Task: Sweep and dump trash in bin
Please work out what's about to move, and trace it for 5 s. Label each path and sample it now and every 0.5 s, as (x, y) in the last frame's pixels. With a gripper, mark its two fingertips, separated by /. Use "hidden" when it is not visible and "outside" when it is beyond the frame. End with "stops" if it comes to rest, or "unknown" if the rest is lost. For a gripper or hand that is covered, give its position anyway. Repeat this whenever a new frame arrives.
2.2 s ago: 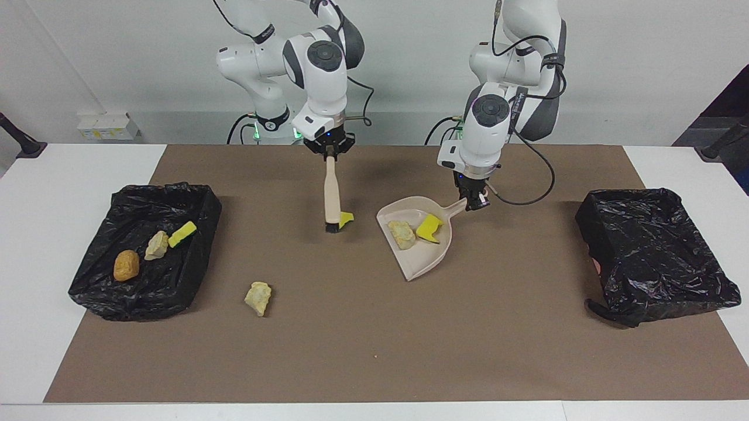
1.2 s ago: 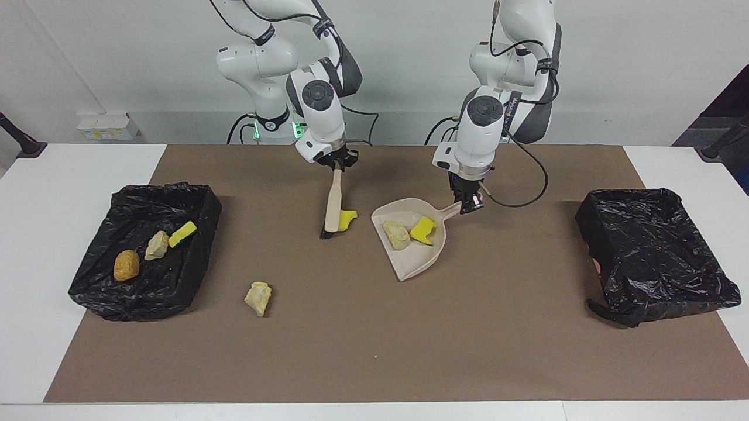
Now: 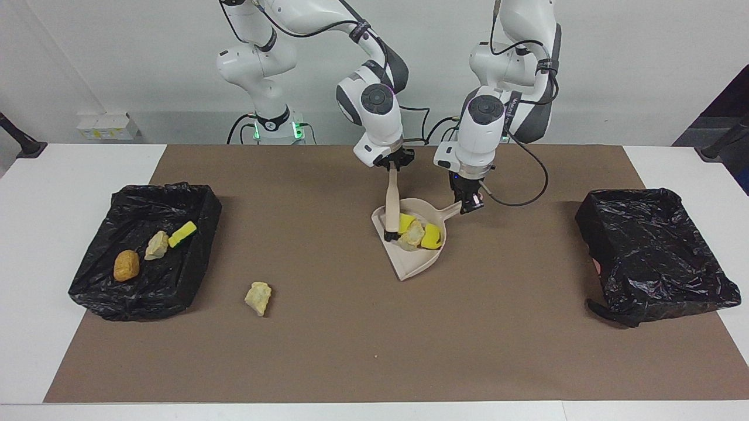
beige hand brush: (392, 202) (386, 206) (372, 211) (337, 231) (275, 267) (248, 284) (280, 281) (339, 260) (371, 242) (385, 228) (381, 220)
beige dustpan: (412, 235) (413, 238) (413, 241) (411, 243) (405, 244) (403, 243) (403, 243) (403, 244) (404, 245) (405, 246) (408, 250)
small yellow sponge piece: (405, 223) (402, 226) (394, 230) (387, 233) (383, 235) (380, 235) (380, 235) (381, 235) (389, 231) (401, 223) (404, 230)
large yellow sponge piece: (431, 236) (433, 242) (432, 242) (430, 242) (426, 243) (424, 242) (424, 242) (424, 242) (425, 243) (428, 244) (431, 253)
beige food chunk: (259, 298) (259, 298) (259, 298) (259, 298) (259, 298) (258, 297) (291, 284) (350, 261) (383, 245) (395, 235) (395, 239)
robot's right gripper: (389, 170)/(397, 169) (373, 172)/(381, 170) (353, 181)/(361, 180) (319, 200)/(328, 199) (257, 233)/(267, 233) (231, 251)/(240, 250) (280, 239)/(289, 238) (336, 221)/(344, 219) (363, 204)/(371, 202) (369, 192)/(377, 190) (364, 185)/(373, 183)

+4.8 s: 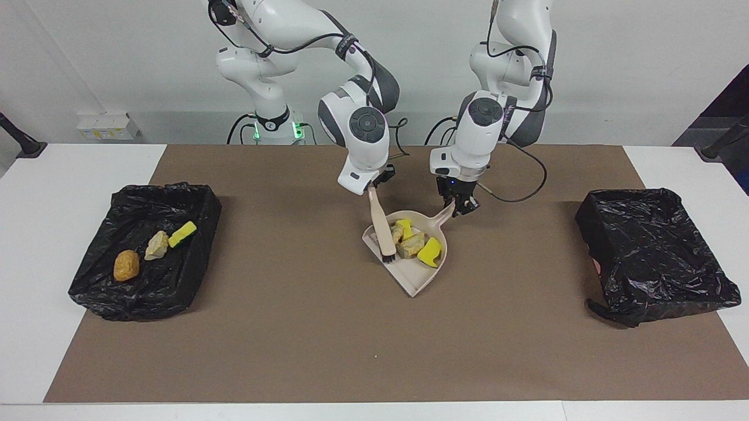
beige hand brush: (382, 223) (380, 215) (380, 212) (379, 211) (390, 194) (397, 179) (403, 181) stops
beige dustpan: (407, 249) (410, 251) (412, 254) (418, 258) (481, 271) (569, 270) (667, 253) (689, 233) (709, 216) (716, 215) (707, 217)
small yellow sponge piece: (404, 228) (405, 233) (405, 235) (409, 239) (462, 253) (540, 253) (629, 240) (653, 219) (662, 211) (658, 215) (666, 221)
large yellow sponge piece: (429, 251) (433, 255) (435, 257) (442, 260) (504, 271) (589, 266) (684, 249) (715, 232) (696, 226) (674, 233) (681, 243)
beige food chunk: (412, 246) (413, 250) (415, 252) (422, 257) (482, 270) (568, 270) (660, 255) (681, 233) (659, 236) stops
beige food chunk: (394, 236) (396, 243) (394, 249) (398, 253) (455, 270) (541, 275) (631, 261) (648, 237) (639, 243) stops
robot's left gripper: (447, 210)/(455, 216) (446, 210)/(454, 216) (446, 211)/(454, 217) (463, 217)/(472, 223) (518, 213)/(529, 218) (606, 200)/(618, 202) (687, 177)/(702, 179) (723, 161)/(739, 165) outside outside outside
robot's right gripper: (366, 188)/(374, 186) (365, 180)/(373, 178) (365, 177)/(373, 175) (368, 172)/(376, 171) (381, 156)/(390, 156) (392, 151)/(400, 150) (394, 158)/(401, 157) (394, 160)/(401, 160) (392, 163)/(405, 162) (380, 166)/(394, 166) (322, 165)/(345, 167)

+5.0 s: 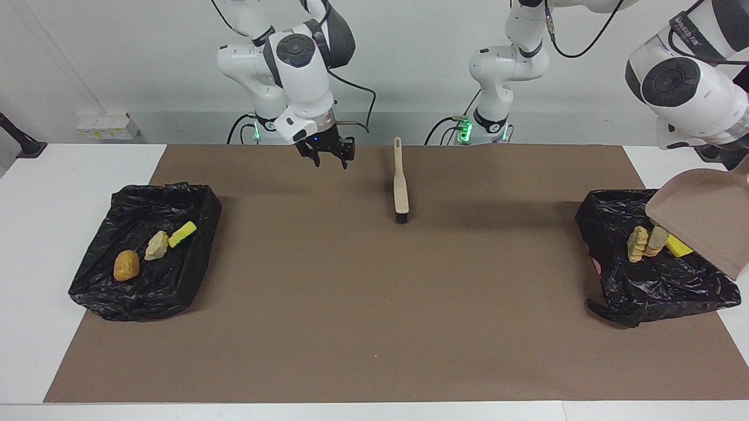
beige dustpan: (707, 218) (698, 225) (569, 261) (470, 271) (411, 276) (391, 273) stops
robot's left gripper: outside (665, 180)/(682, 183) (538, 197)/(552, 197) (465, 210)/(477, 210) (392, 225)/(403, 224) (383, 220)/(394, 220) (382, 221)/(393, 222) (408, 228)/(440, 225) (464, 221)/(497, 218) (518, 202)/(551, 201) (566, 196)/(600, 194)
robot's right gripper: (320, 165)/(344, 167) (279, 164)/(311, 170) (252, 169)/(288, 173) (224, 163)/(266, 169) (216, 160)/(258, 166) (212, 144)/(254, 151) stops

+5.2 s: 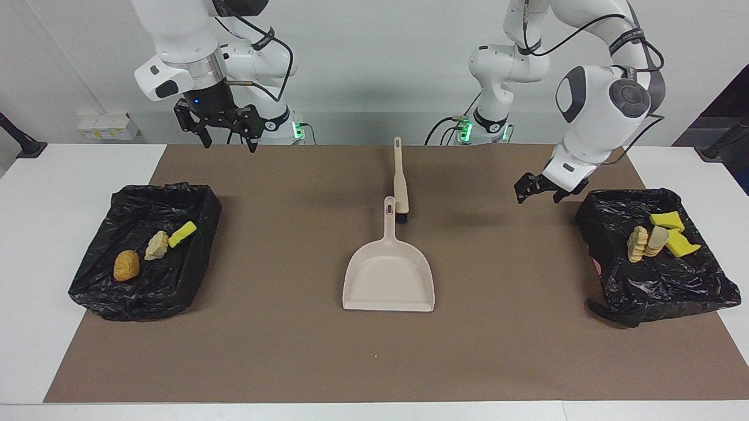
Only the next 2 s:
robot's left gripper: (575, 193)/(610, 192) (585, 165)/(626, 165) (585, 149)/(626, 148) (580, 144)/(620, 144) (577, 142)/(617, 142)

